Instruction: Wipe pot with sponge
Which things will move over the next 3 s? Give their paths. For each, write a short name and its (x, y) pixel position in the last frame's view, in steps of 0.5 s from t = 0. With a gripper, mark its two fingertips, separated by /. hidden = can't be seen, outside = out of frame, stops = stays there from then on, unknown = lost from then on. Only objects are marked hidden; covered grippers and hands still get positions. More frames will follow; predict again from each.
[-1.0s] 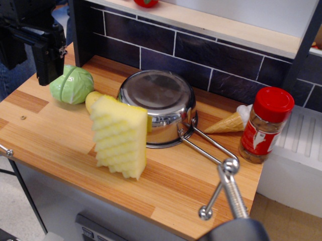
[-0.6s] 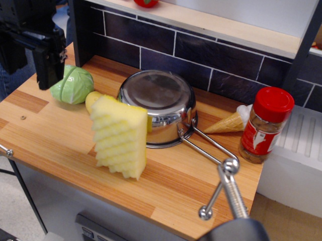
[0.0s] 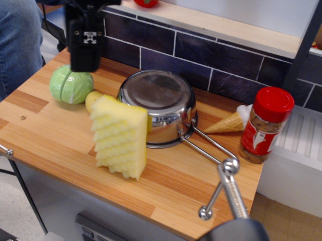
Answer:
yellow sponge: (120, 137) (120, 137) (120, 137) (122, 132) (121, 106) (128, 67) (137, 66)
black robot gripper: (85, 70)/(90, 48) (91, 92)/(109, 72) (97, 124)/(128, 103) (107, 127)/(133, 108) (116, 92)/(126, 83) (123, 47)/(130, 39) (134, 47)/(139, 38)

